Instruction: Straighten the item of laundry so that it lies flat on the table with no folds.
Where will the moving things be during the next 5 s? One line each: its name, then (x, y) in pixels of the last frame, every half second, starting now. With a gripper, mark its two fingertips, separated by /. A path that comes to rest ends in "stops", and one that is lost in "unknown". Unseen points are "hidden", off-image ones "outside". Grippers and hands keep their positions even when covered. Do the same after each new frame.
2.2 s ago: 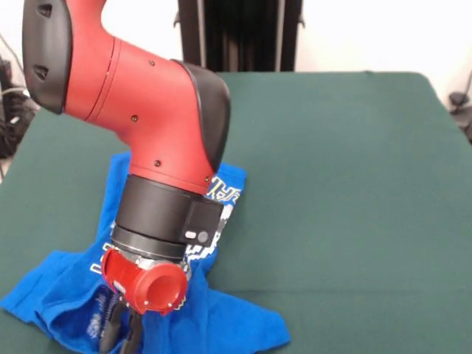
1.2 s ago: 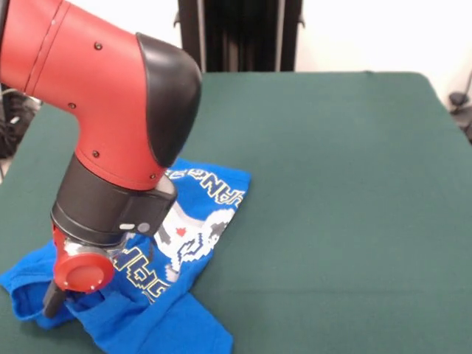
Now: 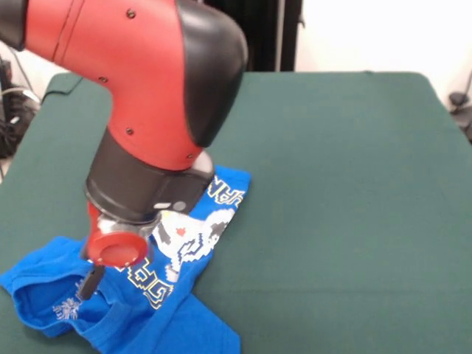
gripper: (81, 290)/(83, 262) (131, 258)/(132, 229) (172, 242)/(175, 213) (197, 237)/(200, 208) (209, 210)/(211, 181) (222, 211)/(222, 183) (224, 217)/(224, 193) (223, 214)/(223, 214) (223, 212)/(223, 212) (195, 153)/(195, 153) (149, 109)/(149, 109)

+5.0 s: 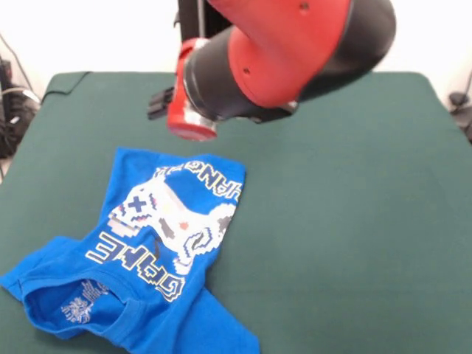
gripper: (147, 108)/(147, 108) (94, 139)/(94, 139) (105, 196)/(105, 196) (146, 224)/(149, 196) (157, 222)/(159, 194) (179, 224)/(180, 196) (218, 224)/(217, 196) (221, 200)/(219, 173) (207, 174)/(207, 148) (185, 150)/(186, 125) (150, 158)/(151, 135)

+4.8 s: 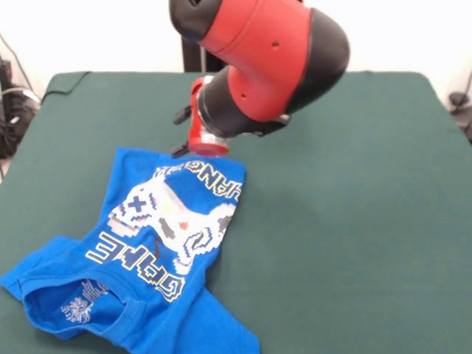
blue printed T-shirt: (145, 260) (144, 260) (143, 258) (138, 240) (129, 214) (131, 208) (140, 186) (141, 165) (140, 175) (135, 159) (130, 153)
gripper: (171, 150)/(173, 125) (136, 174)/(136, 151) (120, 175)/(120, 152) (111, 144)/(112, 126) (92, 114)/(92, 114) (104, 110)/(104, 110) (130, 69)/(130, 69) (128, 44)/(128, 44) (120, 93)/(120, 93) (112, 90)/(112, 90) (84, 61)/(84, 61)

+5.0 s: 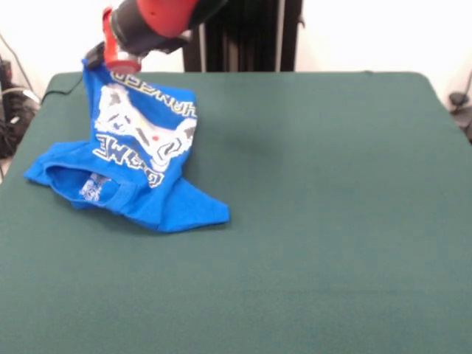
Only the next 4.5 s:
blue printed T-shirt: (130, 153) (113, 148) (94, 138) stops
gripper: (79, 61)/(79, 61) (26, 73)/(27, 55) outside/(4, 42) (18, 92)/(23, 74) (34, 118)/(38, 100) (25, 130)/(29, 110) outside (17, 188)/(26, 165) (68, 187)/(75, 162) (98, 193)/(103, 167)

